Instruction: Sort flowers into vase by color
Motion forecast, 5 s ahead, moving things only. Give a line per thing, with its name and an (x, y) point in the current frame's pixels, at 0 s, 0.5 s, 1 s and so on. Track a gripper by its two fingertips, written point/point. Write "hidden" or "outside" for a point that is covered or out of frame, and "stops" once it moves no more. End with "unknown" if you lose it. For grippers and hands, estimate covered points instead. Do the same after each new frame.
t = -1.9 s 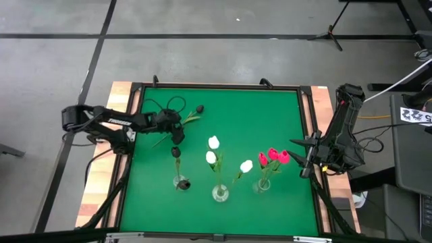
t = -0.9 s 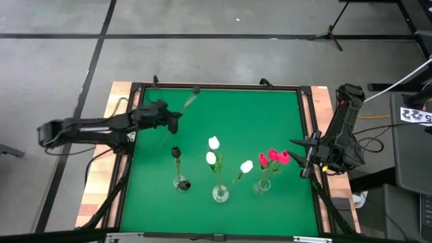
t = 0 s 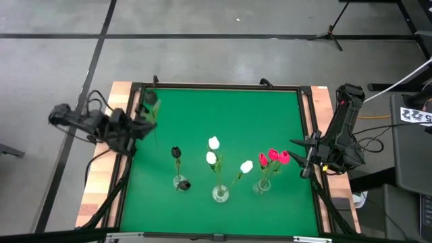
black tulip: (153, 115) (160, 136) (168, 155) (179, 162) (185, 163) (187, 163) (189, 164) (185, 168) (181, 170) (181, 175) (181, 175)
robot's left gripper: (156, 125)/(156, 125) (157, 147)/(157, 147) (172, 163)/(172, 163) (181, 169)/(181, 169) (186, 168)/(186, 168) (187, 167)/(187, 167) (187, 170)/(187, 170) (184, 172)/(184, 173) (184, 171)/(184, 178) (178, 172)/(176, 181) (167, 165)/(162, 168)

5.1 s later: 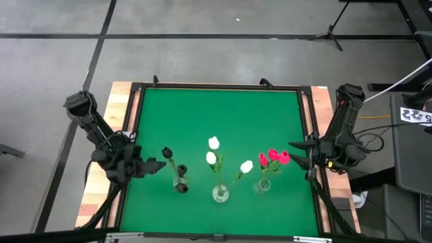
robot's left gripper: (166, 164)/(159, 166) (147, 151)/(136, 154) (111, 139)/(94, 140) (68, 170)/(56, 173) (65, 176)/(55, 178) (100, 175)/(88, 180) (114, 175)/(104, 182) (118, 173)/(108, 181) (119, 174)/(109, 182) (127, 176)/(118, 183) (127, 174)/(119, 182)
robot's right gripper: (288, 155)/(289, 144) (295, 151)/(294, 140) (320, 124)/(317, 113) (330, 139)/(326, 126) (343, 145)/(336, 132) (336, 133)/(331, 121) (328, 148)/(323, 136) (323, 169)/(318, 157) (333, 183)/(324, 173) (316, 191)/(309, 181) (335, 195)/(331, 186)

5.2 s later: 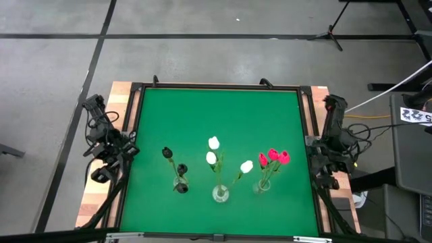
robot's left gripper: (124, 176)/(115, 184) (132, 177)/(124, 185) (141, 181)/(132, 188) (148, 179)/(140, 187) (162, 160)/(157, 169) (160, 163)/(154, 172) (168, 149)/(164, 158) stops
robot's right gripper: (317, 187)/(314, 177) (294, 174)/(289, 163) (277, 162)/(274, 152) (273, 155)/(272, 145) stops

